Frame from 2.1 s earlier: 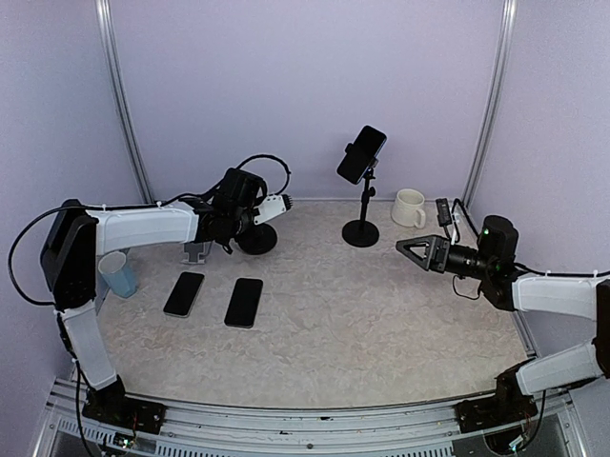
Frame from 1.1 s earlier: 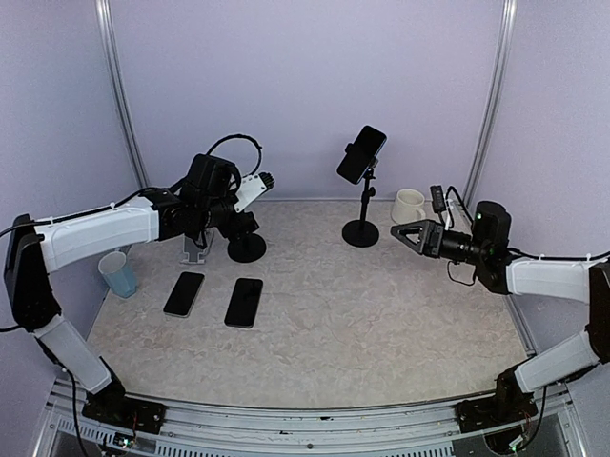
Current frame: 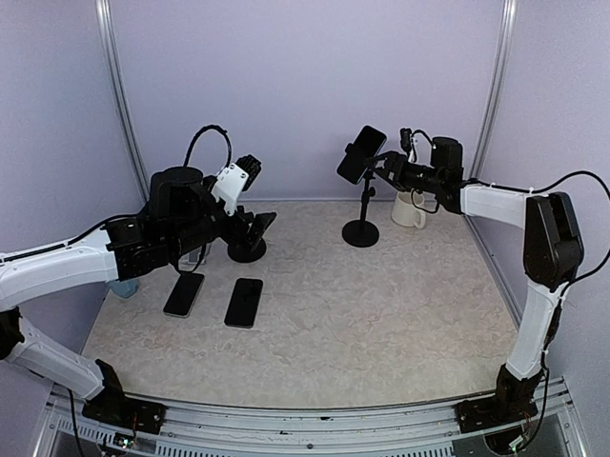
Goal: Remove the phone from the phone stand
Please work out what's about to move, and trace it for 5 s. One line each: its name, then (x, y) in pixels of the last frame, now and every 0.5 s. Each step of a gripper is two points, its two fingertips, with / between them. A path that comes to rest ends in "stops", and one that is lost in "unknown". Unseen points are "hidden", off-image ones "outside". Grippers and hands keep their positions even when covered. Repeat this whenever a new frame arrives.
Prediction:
tall black phone stand: (362, 198) (362, 198) (364, 201) (366, 207) (367, 219) (364, 234) (361, 242) (359, 247) stops
black phone with blue edge: (362, 154) (362, 154) (364, 157) (367, 162) (370, 172) (368, 184) (365, 190) (365, 193) stops
robot's left gripper: (238, 188)/(274, 216) (235, 185)/(272, 211) (231, 182)/(271, 203) (239, 173)/(280, 188) (284, 174)/(323, 189) (326, 195)/(361, 213) (339, 201)/(373, 220) (344, 208)/(371, 222) (346, 210)/(370, 221) (349, 214)/(371, 224) (349, 215)/(369, 222)
robot's right gripper: (367, 162)/(378, 171) (368, 160)/(374, 165) (370, 160)/(374, 163) (375, 165)/(378, 168) (381, 177)/(384, 180) (375, 192)/(378, 195) (371, 198)/(375, 201) (373, 201)/(376, 204) (375, 203)/(377, 206) (379, 206)/(382, 208) (381, 207)/(384, 209)

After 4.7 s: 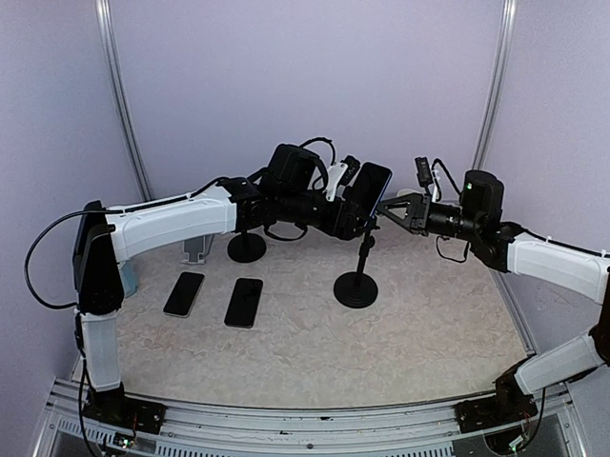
tall black phone stand: (360, 249) (360, 249) (360, 249) (363, 248) (368, 246) (368, 246) (368, 246) (367, 244) (364, 239) (352, 223) (330, 217)
black phone with blue edge: (365, 197) (365, 197) (379, 211) (306, 233) (301, 288) (308, 306) (310, 311) stops
robot's left gripper: (348, 214)/(370, 223) (350, 215)/(370, 223) (366, 233)/(385, 247) (296, 256)/(322, 260) (285, 309)/(315, 309) (292, 318)/(321, 318) (292, 323)/(321, 323) (294, 325)/(328, 325) (293, 317)/(333, 318) (287, 274)/(327, 276) (248, 239)/(285, 234)
robot's right gripper: (380, 206)/(382, 208) (382, 207)/(384, 209) (385, 206)/(387, 208) (385, 205)/(388, 207) (386, 203)/(389, 205) (386, 203)/(389, 205) (386, 203)/(389, 205) (386, 203)/(389, 205) (382, 199)/(386, 201) (364, 181)/(367, 184) (333, 174)/(336, 176)

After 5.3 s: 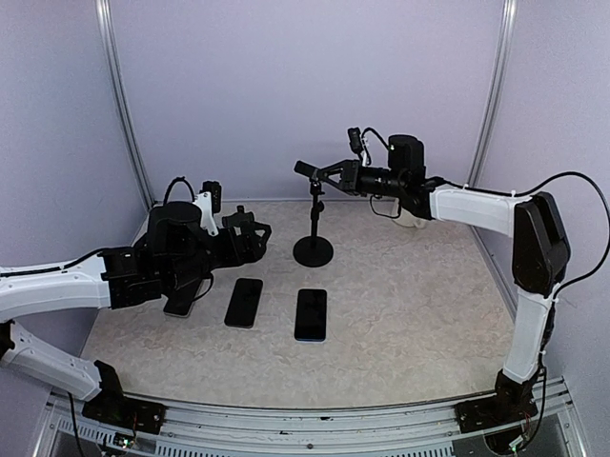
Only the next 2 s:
robot's left gripper: (233, 235)/(269, 229) (220, 229)/(255, 220) (215, 212)/(247, 201) (194, 198)/(223, 184) (183, 221)/(212, 207)
robot's right gripper: (318, 174)/(322, 176) (312, 168)/(323, 173) (343, 159)/(360, 164) (396, 177)/(415, 179) (407, 241)/(427, 242)

